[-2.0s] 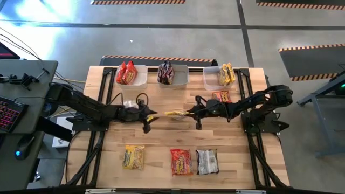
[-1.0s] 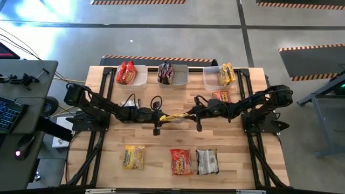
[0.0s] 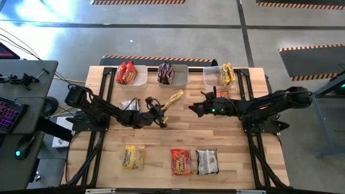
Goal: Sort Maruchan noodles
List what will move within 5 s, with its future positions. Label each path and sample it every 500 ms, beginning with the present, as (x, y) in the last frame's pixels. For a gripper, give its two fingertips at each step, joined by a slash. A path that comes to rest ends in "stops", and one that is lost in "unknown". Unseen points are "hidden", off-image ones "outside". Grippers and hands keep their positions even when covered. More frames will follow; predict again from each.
yellow noodle packet: (173, 100) (183, 95) (186, 94) (189, 93) (190, 91) (191, 87) (212, 76) (220, 72) (221, 74) stops
robot's left gripper: (168, 105)/(168, 106) (178, 101)/(179, 102) (185, 99)/(185, 99) (186, 100)/(186, 100) (188, 104)/(188, 105) (185, 114)/(186, 117) (184, 117)/(184, 119) (184, 119)/(184, 120) (184, 121)/(184, 121) stops
robot's right gripper: (189, 106)/(193, 104) (188, 97)/(191, 99) (188, 94)/(191, 96) (189, 93)/(191, 95) (190, 91)/(192, 91) (192, 86)/(193, 85) (211, 74)/(214, 73) (220, 72)/(224, 71) (219, 72)/(223, 71) (218, 69)/(222, 68) (219, 74)/(223, 73)

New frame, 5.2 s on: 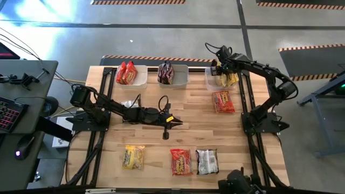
robot's left gripper: (183, 123)/(183, 124) (183, 123)/(183, 124) (183, 124)/(183, 125) (184, 125)/(184, 126) (172, 120)/(172, 121) (163, 118)/(163, 119) (141, 120)/(142, 124) (131, 118)/(133, 122) (130, 121)/(130, 122) (138, 122)/(138, 122) (138, 124)/(138, 125)
robot's right gripper: (219, 73)/(225, 72) (220, 64)/(224, 62) (216, 77)/(216, 77) (219, 74)/(219, 74) (209, 74)/(209, 74) (205, 85)/(205, 85) (204, 84)/(204, 84) (205, 84)/(205, 84) (204, 86)/(204, 86) (195, 106)/(196, 103) (180, 120)/(181, 111)

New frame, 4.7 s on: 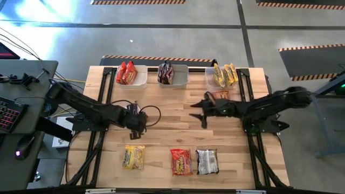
dark purple noodle packet: (132, 113) (133, 113) (133, 114) (135, 117) (145, 122) (147, 123) (147, 124) (147, 125) stops
robot's left gripper: (141, 122)/(141, 122) (135, 122)/(136, 126) (134, 121)/(135, 126) (136, 127)/(136, 127) (145, 129)/(145, 129) (148, 131)/(148, 131) (151, 131)/(151, 131) (150, 128)/(150, 131) (137, 130)/(137, 136) (142, 126)/(143, 134) (145, 127)/(146, 133)
robot's right gripper: (189, 113)/(190, 107) (178, 121)/(179, 112) (178, 121)/(178, 112) (177, 121)/(177, 111) (162, 128)/(160, 117) (154, 129)/(151, 118) (154, 129)/(153, 123) stops

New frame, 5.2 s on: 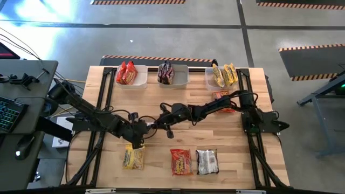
dark purple noodle packet: (149, 127) (155, 125) (159, 106) (166, 84) (172, 75) (170, 74) (170, 74) (169, 74) (170, 74) (172, 75) (174, 75)
robot's left gripper: (145, 129)/(145, 132) (146, 130)/(146, 131) (152, 110)/(153, 110) (160, 87)/(160, 87) (171, 75)/(171, 75) (169, 71)/(169, 71) (168, 72)/(169, 72) (166, 74)/(166, 74) (166, 71)/(168, 72) (171, 71)/(171, 71) (168, 67)/(172, 71)
robot's right gripper: (153, 127)/(152, 125) (157, 119)/(157, 114) (182, 103)/(184, 96) (189, 101)/(189, 101) stops

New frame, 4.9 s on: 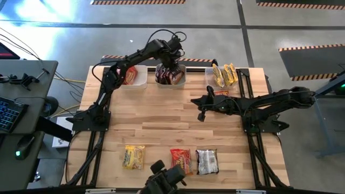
robot's left gripper: (171, 67)/(174, 70) (167, 68)/(171, 72) (172, 72)/(172, 72) (169, 72)/(169, 72) (166, 71)/(166, 71) (167, 74)/(168, 75) (179, 72)/(180, 73) (193, 79)/(194, 80) (194, 86)/(194, 88) (185, 102)/(185, 104) (172, 113)/(172, 115)
robot's right gripper: (191, 101)/(191, 101) (191, 101)/(191, 101) (191, 101)/(191, 101) (191, 101)/(191, 101) (191, 101)/(191, 101) (191, 101)/(191, 101) (190, 101)/(190, 101) (195, 100)/(195, 100) (201, 100)/(201, 100) (205, 98)/(205, 98) (224, 100)/(224, 100)

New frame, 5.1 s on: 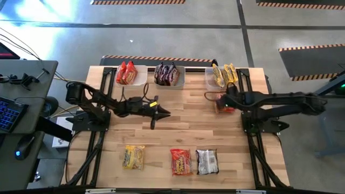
red noodle packet: (224, 102) (219, 103) (214, 105) (205, 110) (196, 116) (192, 119) (190, 120) stops
robot's left gripper: (171, 114)/(171, 115) (170, 111)/(170, 113) (169, 112)/(169, 113) (169, 115)/(169, 116) (168, 115)/(168, 117) (170, 118)/(171, 120) (172, 120)/(172, 126) (178, 127)/(178, 134) (180, 129)/(180, 130) (180, 123)/(180, 123) (179, 122)/(179, 122)
robot's right gripper: (226, 99)/(226, 99) (220, 96)/(220, 96) (205, 104)/(205, 104) (204, 116)/(204, 116) (208, 113)/(208, 112) (194, 113)/(194, 113) (188, 113)/(188, 113) (188, 113)/(188, 113) (188, 113)/(188, 113) (196, 112)/(196, 112) (197, 117)/(198, 112)

